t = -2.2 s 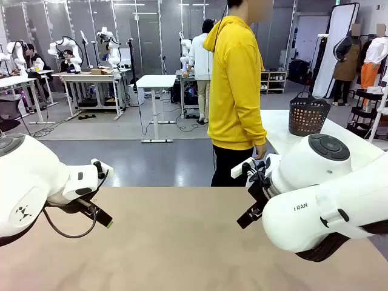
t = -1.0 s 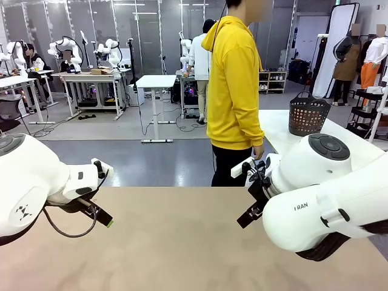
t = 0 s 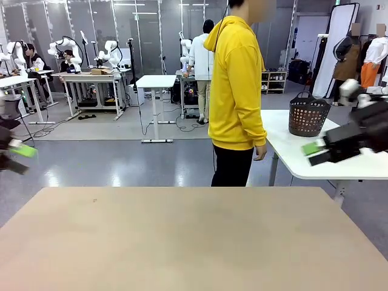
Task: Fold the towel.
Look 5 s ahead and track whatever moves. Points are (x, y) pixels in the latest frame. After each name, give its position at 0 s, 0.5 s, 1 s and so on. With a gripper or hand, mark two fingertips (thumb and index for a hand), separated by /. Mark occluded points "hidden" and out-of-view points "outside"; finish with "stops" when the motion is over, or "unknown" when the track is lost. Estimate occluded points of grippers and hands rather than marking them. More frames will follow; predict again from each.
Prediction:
black perforated basket: (309, 116) (309, 116) (309, 116) (309, 116) (309, 116) (309, 116) (308, 114) (301, 112) (287, 117) (276, 141) (266, 164)
pink towel: (307, 120) (307, 120) (307, 120) (307, 120) (307, 120) (307, 120) (307, 118) (300, 116) (286, 121) (275, 143) (264, 165)
hand on the left: (263, 157)/(255, 160) (263, 157)/(255, 160) (273, 146)/(268, 150) (291, 128)/(290, 132) (308, 109)/(313, 115) (312, 106)/(317, 113) (309, 104)/(315, 113) (297, 101)/(303, 109) (276, 103)/(282, 111) (258, 120)/(262, 130) (239, 136)/(242, 150)
hand on the right: outside outside outside outside (293, 96)/(298, 100) outside outside (291, 93)/(297, 94) (282, 98)/(289, 97) (281, 116)/(289, 117) (279, 134)/(290, 137)
robot's left gripper: (38, 160)/(33, 173) outside outside outside stops
robot's right gripper: (307, 164)/(300, 153) outside outside stops

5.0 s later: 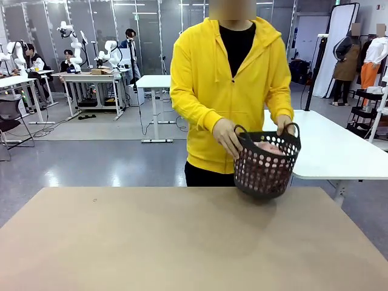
black perforated basket: (266, 164) (275, 185) (279, 190) stops
pink towel: (264, 165) (273, 186) (276, 192) (275, 196) (248, 129) (203, 104) (160, 165) (159, 202) (172, 204) (169, 190) (166, 189)
hand on the left: (239, 136)/(242, 150) (251, 145)/(254, 157) (269, 135)/(276, 133) (282, 179)/(288, 184) (226, 124)/(227, 120) (172, 89)/(169, 85) (149, 123)/(143, 129) (151, 158)/(146, 169) (157, 151)/(156, 162) (139, 144)/(140, 148) (119, 164)/(120, 172)
hand on the right: (279, 134)/(290, 137) (292, 152)/(302, 155) (299, 162)/(305, 161) (302, 162)/(307, 161) (303, 160)/(307, 161) (302, 153)/(311, 161) (291, 137)/(306, 152) (236, 135)/(246, 143) (179, 151)/(180, 158) (194, 153)/(192, 161) (215, 144)/(208, 153)

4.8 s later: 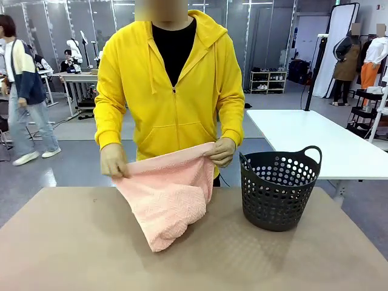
pink towel: (168, 190) (163, 187) (158, 185) (156, 184) (161, 179) (164, 179) (164, 179) stops
hand on the left: (125, 170)/(127, 177) (108, 156)/(111, 164) (91, 141)/(94, 151) (84, 136)/(87, 145) (89, 129)/(92, 139) (91, 130)/(94, 141) (91, 128)/(93, 140) (91, 127)/(93, 138) (91, 126)/(92, 137) stops
hand on the right: (211, 145)/(204, 155) (220, 141)/(214, 151) (230, 136)/(224, 147) (234, 133)/(229, 143) (243, 130)/(237, 141) (247, 129)/(242, 138) (247, 128)/(242, 137) stops
robot's left gripper: outside outside outside outside outside outside outside outside (4, 118)/(30, 86) (58, 114)/(78, 87) (96, 127)/(111, 104)
robot's right gripper: outside outside outside outside outside outside (375, 90)/(375, 115) (374, 88)/(375, 113) (318, 76)/(324, 101) (271, 71)/(279, 94) (243, 95)/(248, 115)

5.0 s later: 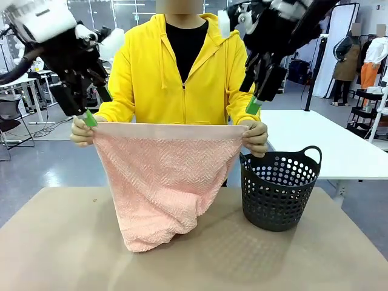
pink towel: (164, 176) (165, 175) (165, 175) (165, 175) (166, 174) (165, 174) (165, 175) (165, 175) (168, 170) (174, 161) (173, 159)
hand on the left: (93, 124)/(93, 134) (94, 122)/(95, 132) (93, 121)/(93, 133) (93, 121)/(94, 133) (93, 120)/(94, 132) (90, 122)/(93, 135) (100, 159)/(103, 174) (121, 195)/(124, 207) (146, 177)/(150, 185) (174, 135)/(179, 141) (181, 110)/(182, 119)
robot's left gripper: (96, 127)/(111, 104) (109, 137)/(122, 116) (113, 146)/(125, 128) (118, 148)/(125, 137) (122, 144)/(123, 142) stops
robot's right gripper: (243, 95)/(248, 115) (231, 114)/(235, 132) (222, 131)/(225, 147) (222, 144)/(223, 148) (222, 144)/(223, 147) stops

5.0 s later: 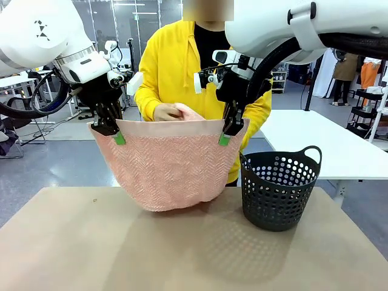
pink towel: (173, 159) (173, 159) (174, 154) (174, 158) (173, 162) (172, 165) (172, 167) (172, 167) (172, 168) stops
hand on the left: (181, 110)/(182, 119) (159, 92)/(162, 98) (148, 94)/(149, 99) (118, 109)/(117, 114) (96, 114)/(95, 121) (95, 115)/(94, 122) (97, 119)/(98, 130) (99, 120)/(100, 132) (101, 120)/(101, 131) (104, 118)/(103, 128) (106, 115)/(105, 124)
hand on the right: outside (229, 107)/(227, 113) (236, 105)/(233, 113) (240, 105)/(238, 114) (244, 107)/(244, 117) (245, 115)/(253, 125) (246, 119)/(244, 129) (245, 121)/(241, 129) (246, 121)/(241, 129) (247, 118)/(242, 127) (249, 116)/(243, 124)
robot's left gripper: (123, 144)/(124, 143) (123, 144)/(124, 143) (123, 144)/(124, 143) (123, 144)/(124, 143) (123, 144)/(124, 143) (123, 144)/(124, 143) (124, 144)/(124, 143) (124, 144)/(124, 143) (120, 148)/(126, 138) (116, 141)/(124, 127) (105, 120)/(116, 96)
robot's right gripper: (222, 145)/(222, 145) (222, 145)/(222, 145) (222, 145)/(222, 145) (222, 145)/(222, 145) (222, 145)/(222, 145) (222, 145)/(222, 145) (222, 145)/(222, 145) (222, 145)/(222, 145) (222, 143)/(222, 147) (224, 128)/(226, 143) (231, 99)/(236, 119)

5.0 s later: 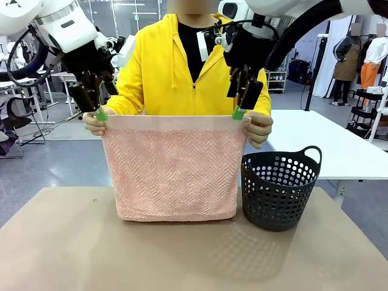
pink towel: (175, 166) (173, 164) (173, 162) (173, 162) (173, 162) (172, 163) (172, 163) (172, 163) (173, 163) (173, 159) (172, 157)
hand on the left: (106, 115)/(105, 124) (102, 113)/(101, 123) (99, 111)/(99, 121) (100, 110)/(99, 121) (101, 111)/(101, 122) (108, 132)/(110, 144) (116, 154)/(120, 166) (122, 174)/(125, 186) (124, 193)/(122, 205) (129, 186)/(132, 199) outside
hand on the right: (249, 116)/(243, 124) (250, 113)/(245, 119) (248, 110)/(244, 120) (248, 109)/(244, 119) (248, 109)/(244, 119) (238, 128)/(234, 139) (229, 146)/(224, 159) (225, 166)/(221, 179) (230, 187)/(228, 201) (224, 189)/(219, 204) outside
robot's left gripper: (105, 120)/(116, 96) (108, 120)/(119, 96) (115, 126)/(125, 105) (126, 132)/(129, 127) (127, 133)/(127, 133) stops
robot's right gripper: (231, 99)/(236, 119) (231, 103)/(236, 123) (228, 108)/(233, 126) (225, 131)/(226, 136) (224, 130)/(226, 136) (225, 133)/(225, 134) stops

